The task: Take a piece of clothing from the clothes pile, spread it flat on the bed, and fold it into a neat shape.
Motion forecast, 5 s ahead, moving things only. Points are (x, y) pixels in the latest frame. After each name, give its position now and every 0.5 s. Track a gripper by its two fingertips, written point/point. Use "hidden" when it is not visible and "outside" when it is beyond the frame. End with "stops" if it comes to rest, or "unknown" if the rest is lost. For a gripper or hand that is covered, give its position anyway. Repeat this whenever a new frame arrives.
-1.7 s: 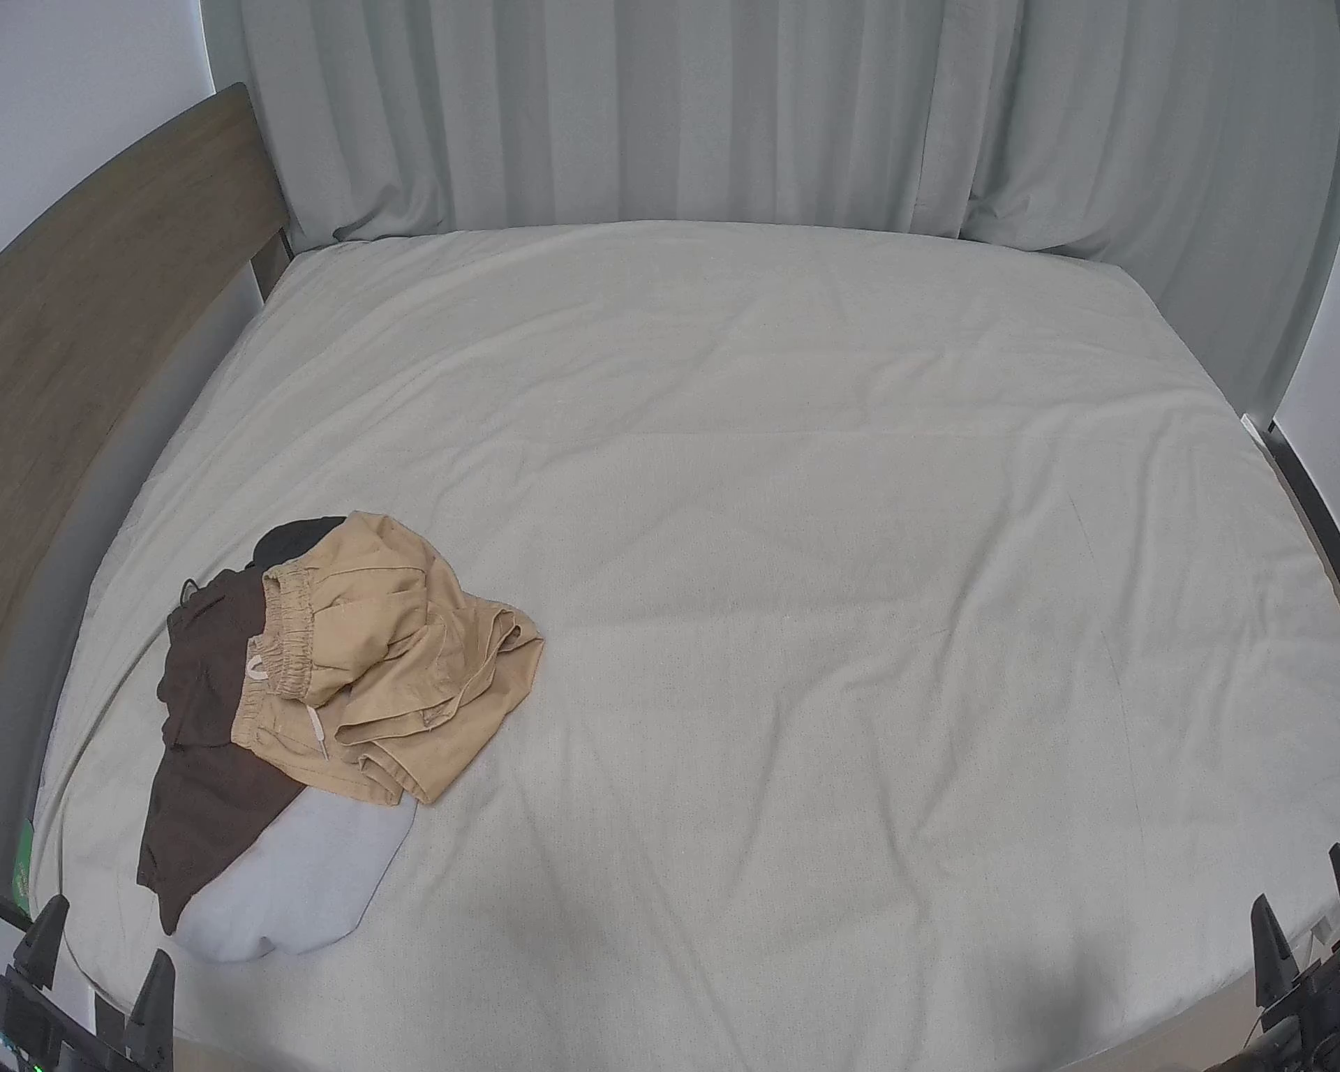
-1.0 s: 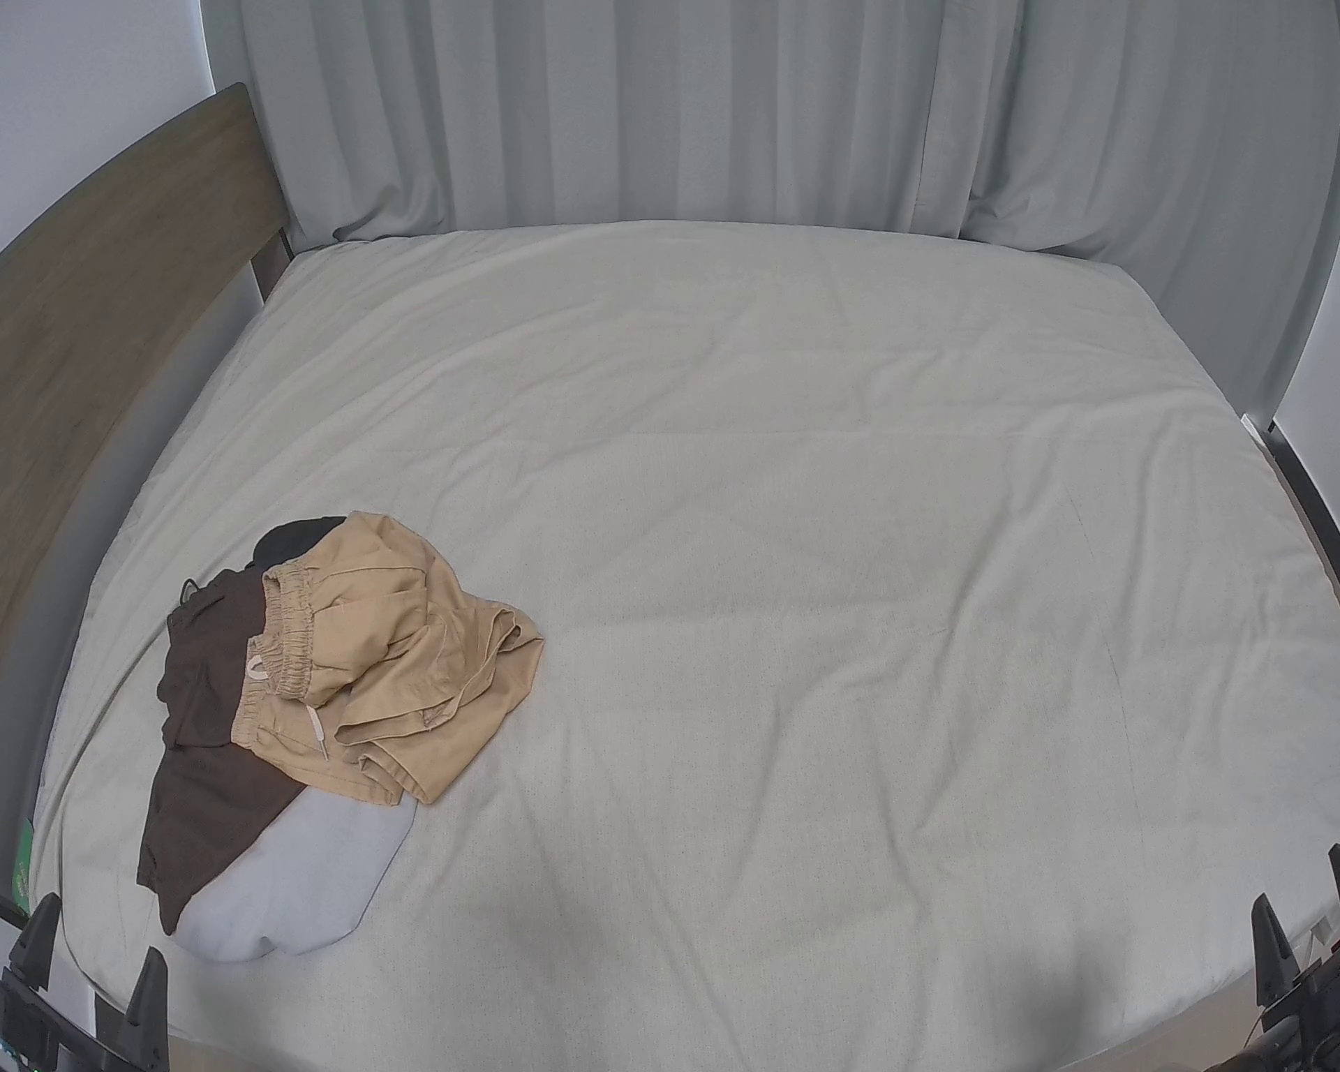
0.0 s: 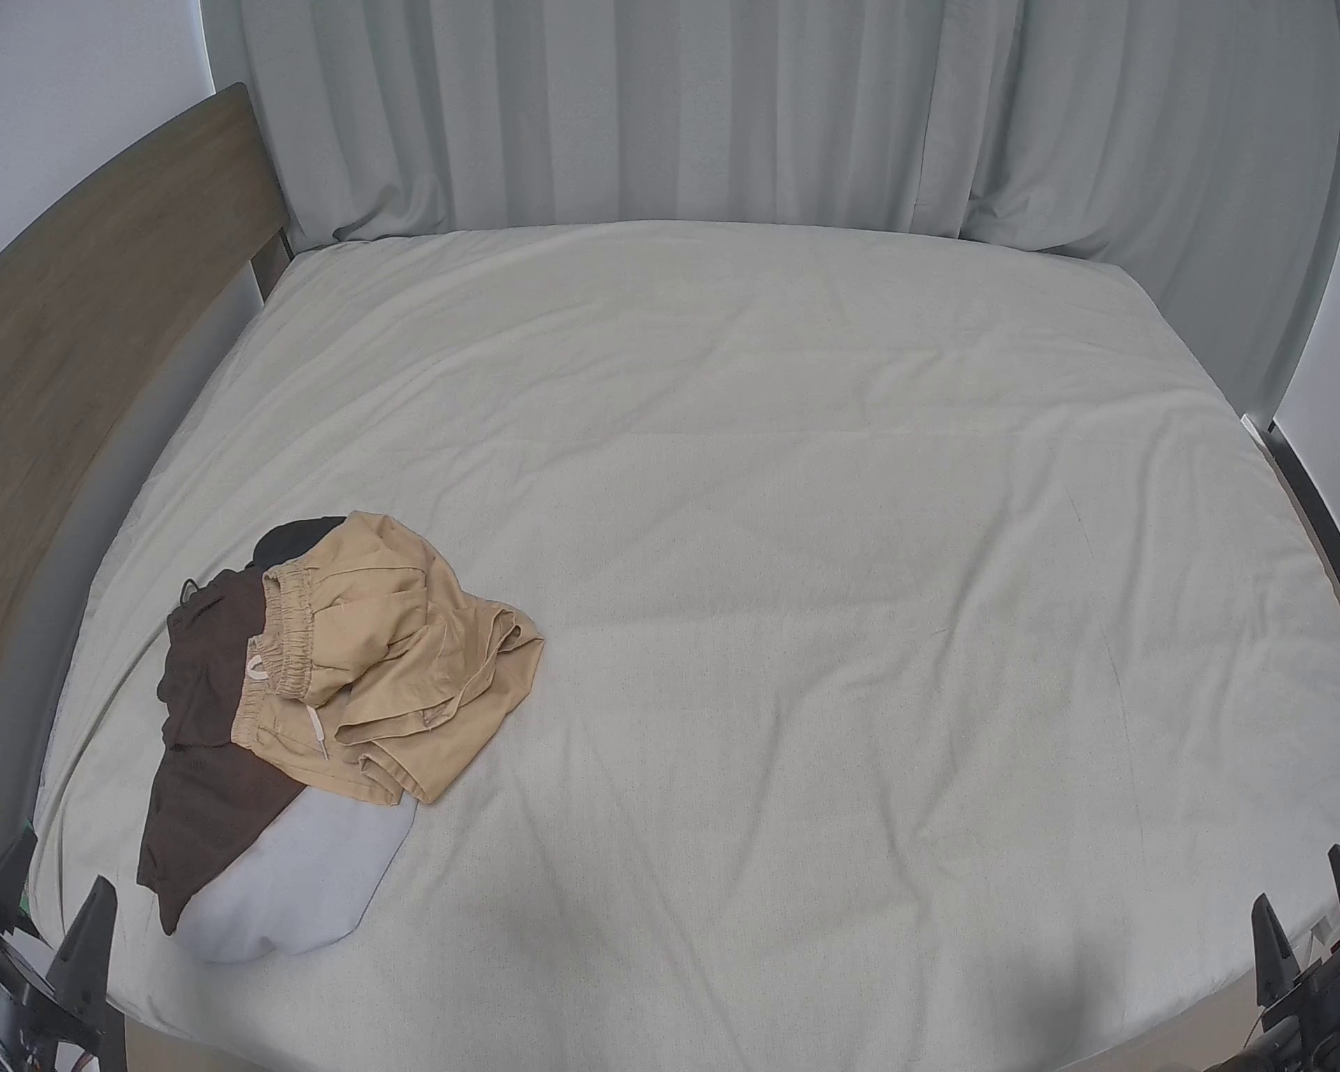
robot's left gripper: (35, 833)/(107, 883) (68, 794)/(125, 817) (127, 772)/(186, 785) (132, 697)/(175, 687) (144, 678)/(180, 659) (157, 649)/(193, 627) (186, 629)/(228, 600) (236, 613)/(287, 584) (270, 607)/(326, 578) (290, 607)/(348, 579) (279, 612)/(337, 585)

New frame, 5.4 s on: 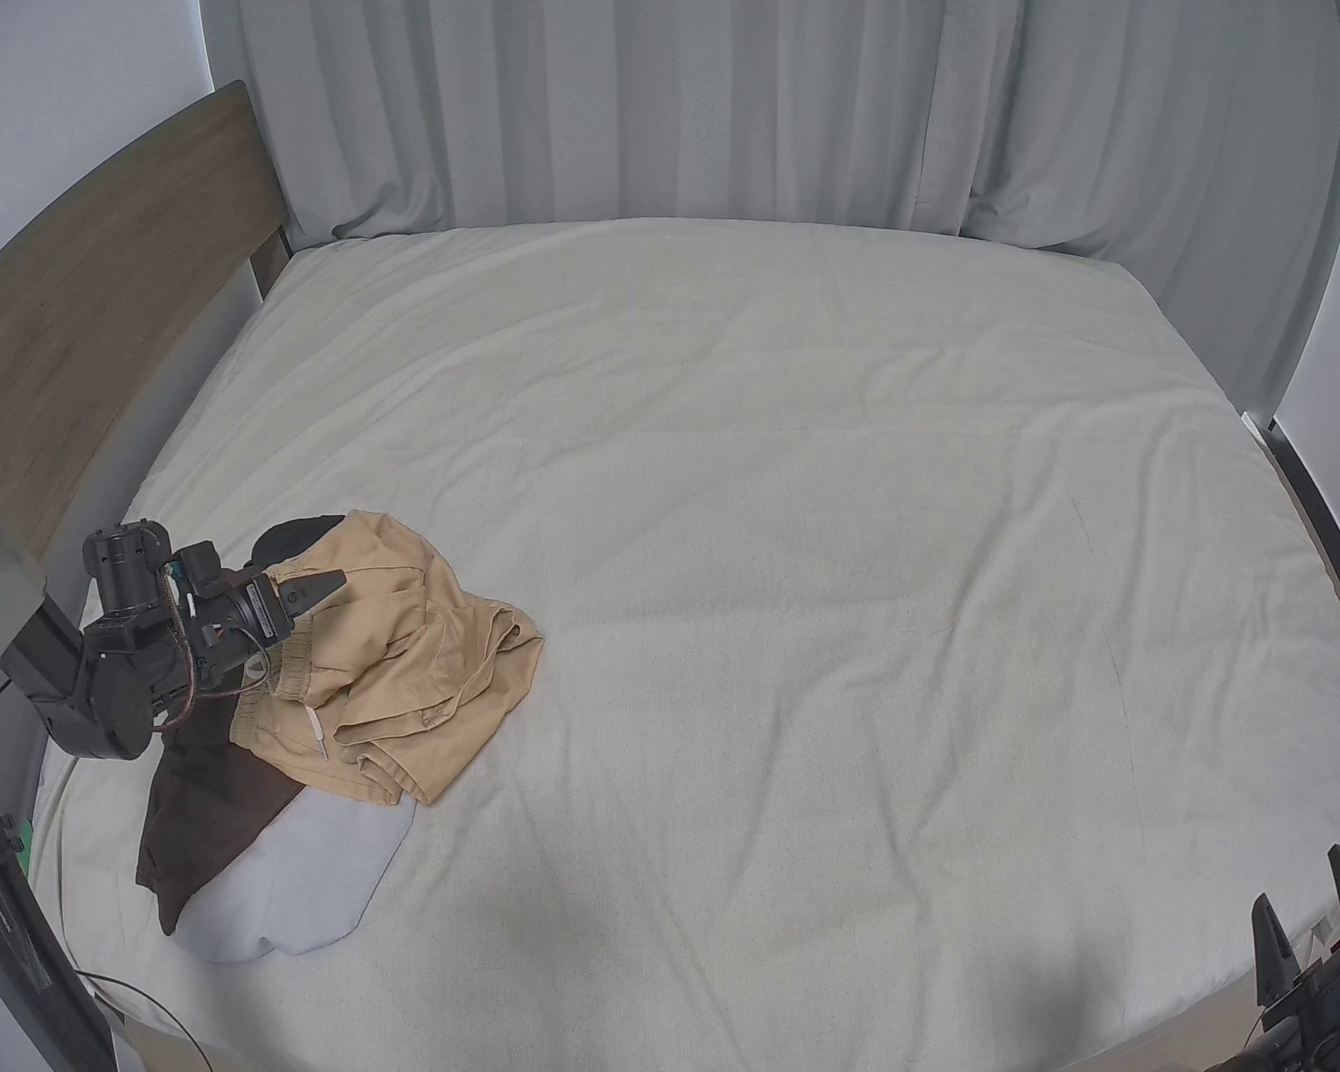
tan drawstring shorts: (385, 659) (385, 659) (385, 659) (385, 659) (389, 663) (389, 664) (395, 669) (412, 682) (447, 692) (489, 699) (524, 704)
robot's left gripper: (286, 608)/(343, 581) (298, 621)/(355, 594) (315, 614)/(366, 591) (343, 614)/(347, 612) (329, 593)/(332, 592) (313, 588)/(316, 587) (330, 602)/(334, 601) (359, 648)/(362, 648) (420, 657)/(423, 656) (425, 539)/(427, 533) (372, 373)/(372, 363)

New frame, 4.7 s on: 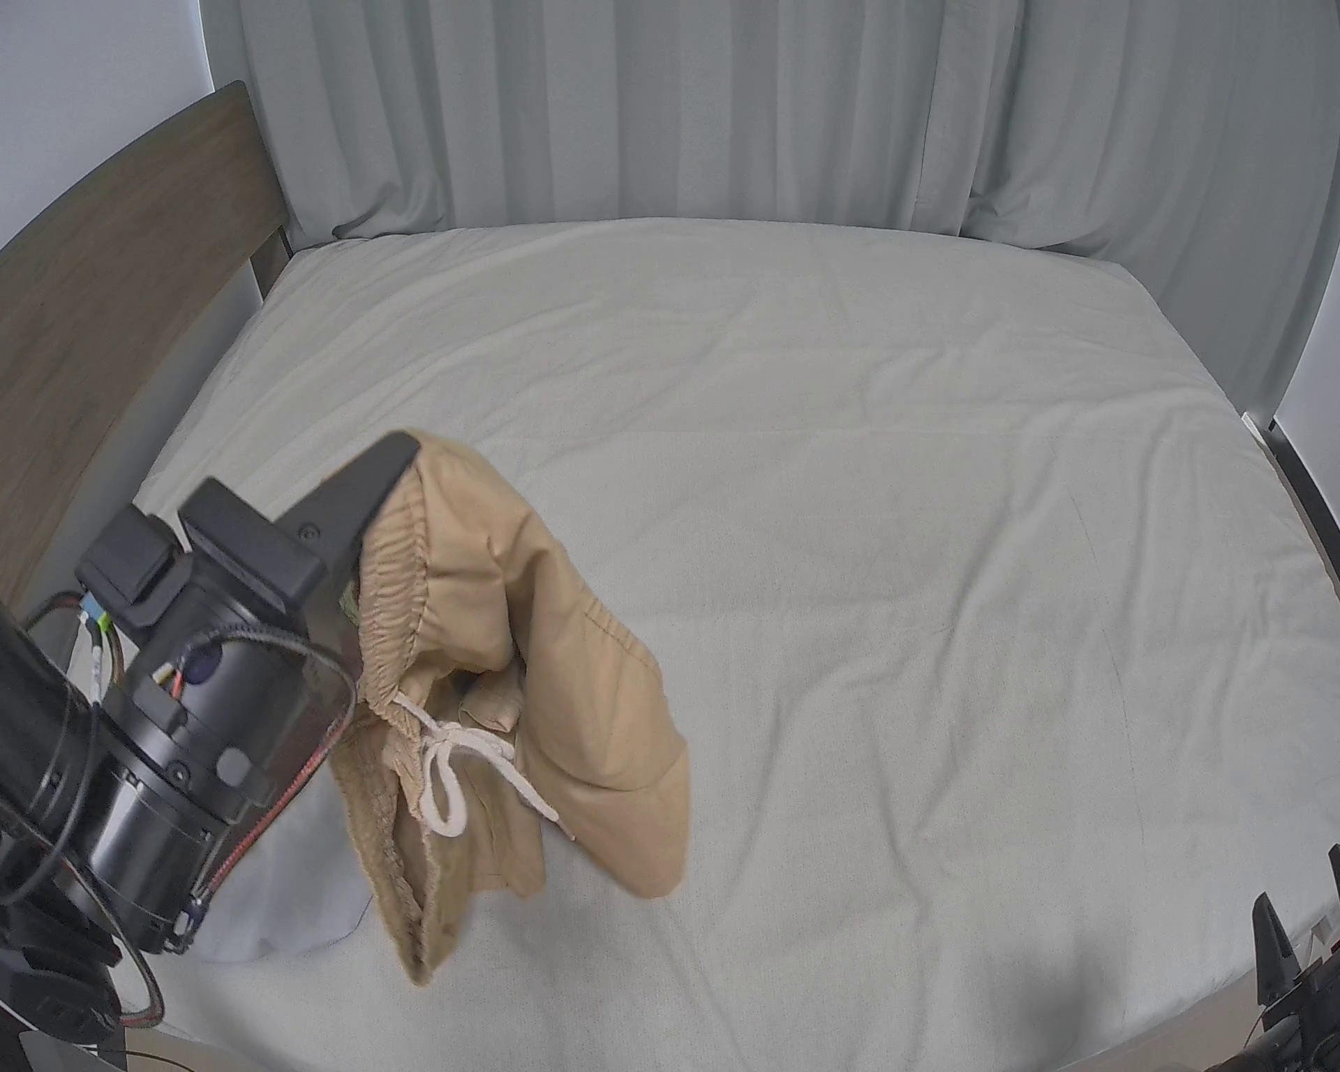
tan drawstring shorts: (502, 701) (535, 706) (719, 718) (953, 728) (884, 770) (769, 796) (744, 798) (731, 808) (734, 819) stops
robot's left gripper: (404, 456)/(405, 447) (405, 446)/(406, 437) (825, 610)/(833, 605) (1158, 369)/(1166, 358) (757, 533)/(762, 528) (574, 577)/(578, 573) (477, 614)/(481, 612) (452, 688)/(457, 690) (457, 713)/(462, 715) (461, 728)/(466, 730) (463, 729)/(467, 731)
robot's right gripper: (1264, 895)/(1334, 848) (1264, 895)/(1334, 848) (1264, 895)/(1334, 848) (1264, 895)/(1334, 848) (1264, 895)/(1334, 848) (1264, 895)/(1334, 848) (1263, 895)/(1334, 848) (1263, 896)/(1334, 847) (1263, 896)/(1334, 847) (1270, 889)/(1339, 838) (1335, 825)/outside

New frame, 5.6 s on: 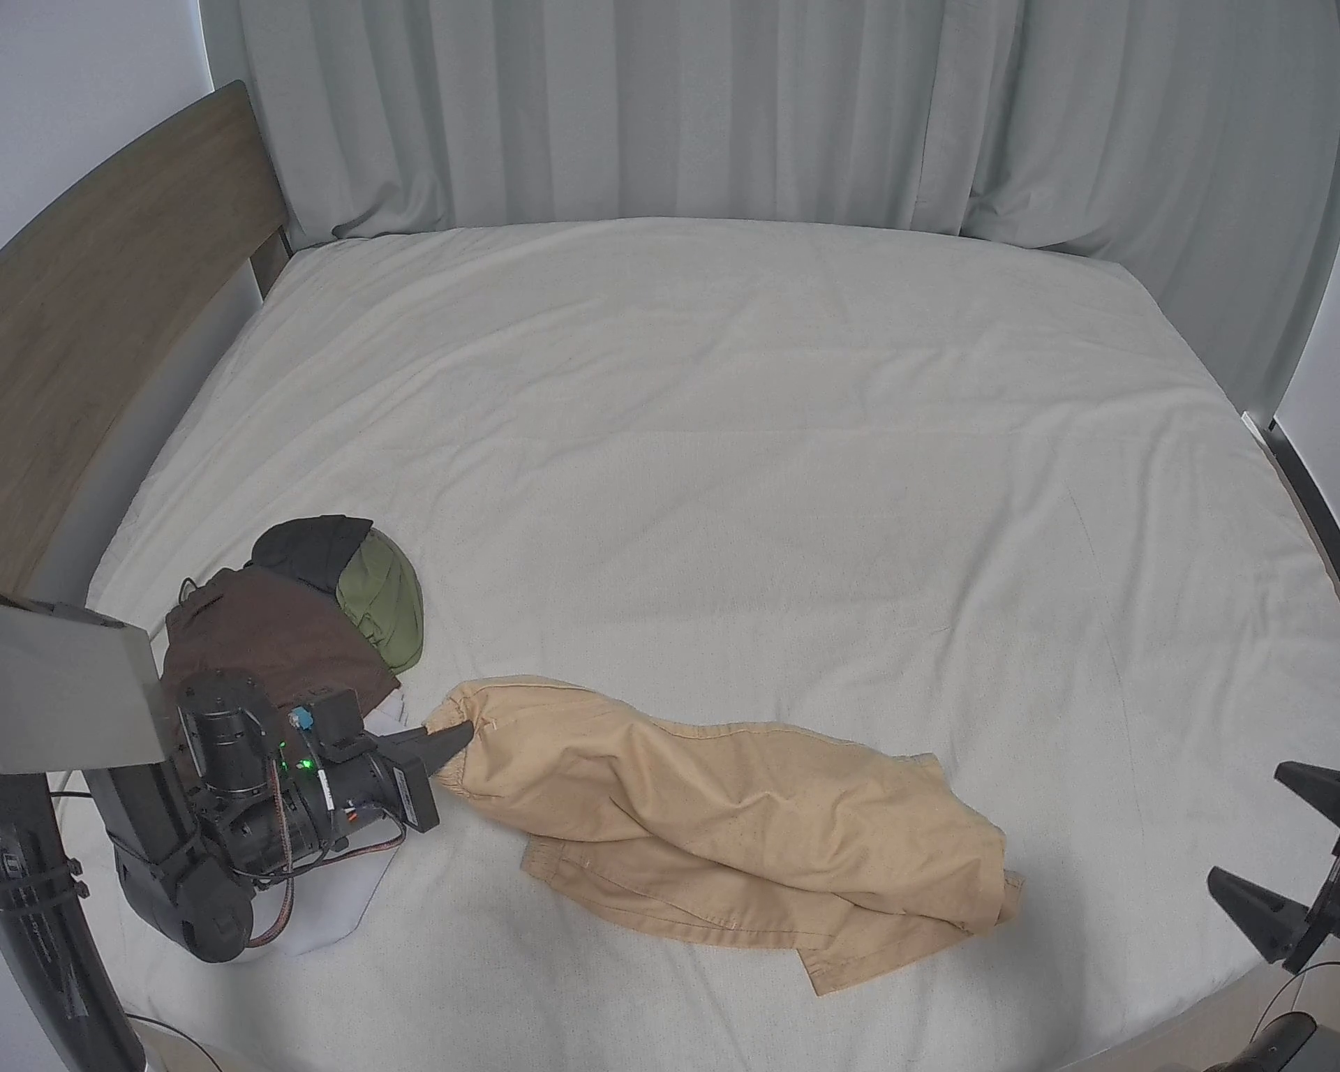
robot's right gripper: (1216, 866)/(1281, 766) (1135, 883)/(1188, 777) (1099, 853)/(1132, 782) (1024, 824)/(1067, 791) (1007, 825)/(1053, 803) (986, 776)/(1031, 773) (954, 742)/(997, 762) (932, 765)/(984, 783) (939, 819)/(995, 830) (937, 835)/(998, 845) (932, 819)/(991, 828)

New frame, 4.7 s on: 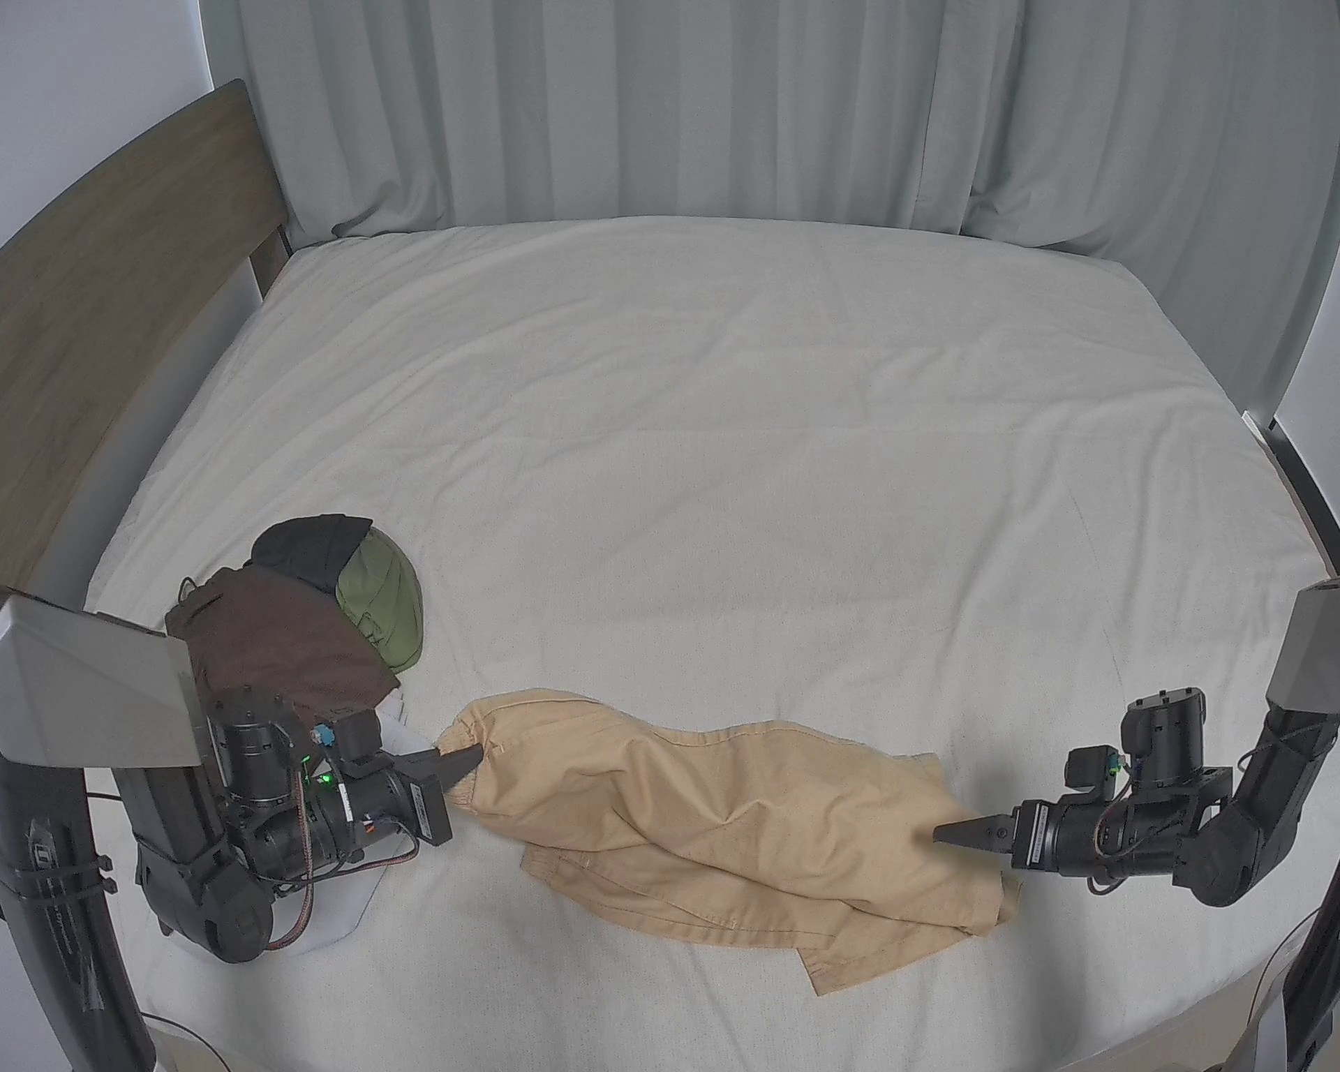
robot's right gripper: (937, 830)/(997, 840) (931, 832)/(989, 839) (929, 848)/(982, 842) (927, 822)/(971, 814) (950, 859)/(953, 858) (937, 934)/(940, 933) (912, 937)/(956, 917) (941, 833)/(990, 822) (945, 801)/(992, 799) (898, 801)/(948, 812) (934, 771)/(936, 772)

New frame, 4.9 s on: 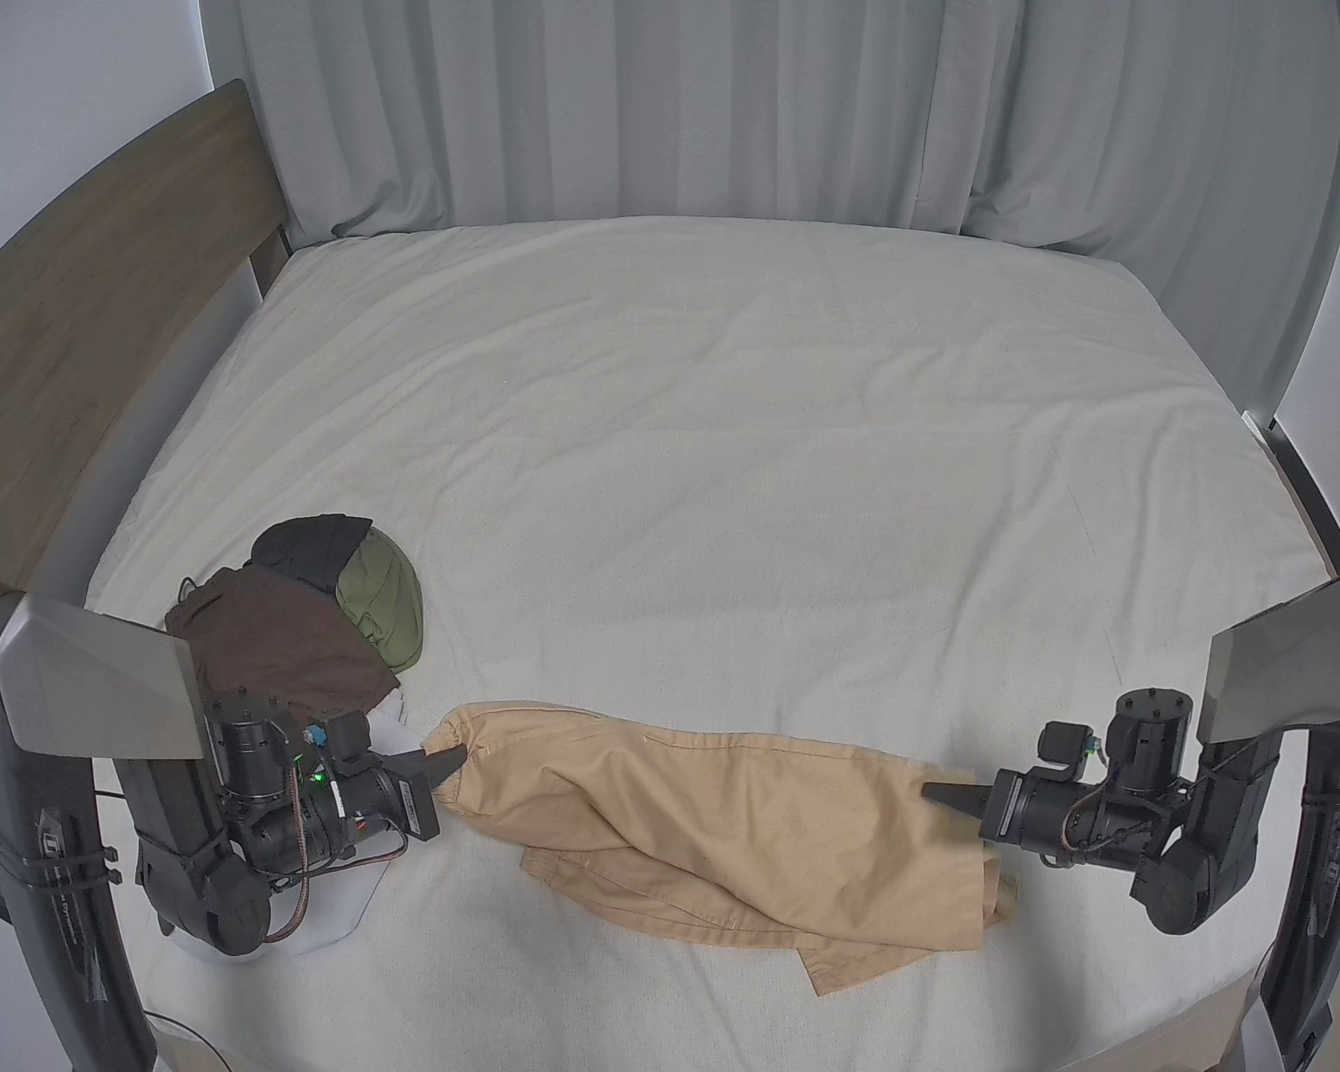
robot's left gripper: (461, 752)/(465, 753) (461, 751)/(465, 753) (457, 757)/(462, 759) (457, 780)/(462, 782) (458, 785)/(463, 787) (458, 783)/(463, 785) (457, 778)/(462, 780) (456, 776)/(461, 778) (455, 776)/(460, 777) (454, 764)/(459, 765) (457, 722)/(462, 723)
robot's right gripper: (926, 785)/(928, 785) (944, 771)/(946, 772) (924, 893)/(926, 893) (916, 924)/(918, 923) (891, 911)/(943, 893) (890, 823)/(934, 830) (889, 819)/(936, 831) (875, 818)/(924, 831) (881, 822)/(908, 829) (908, 786)/(911, 786) (915, 731)/(917, 732)

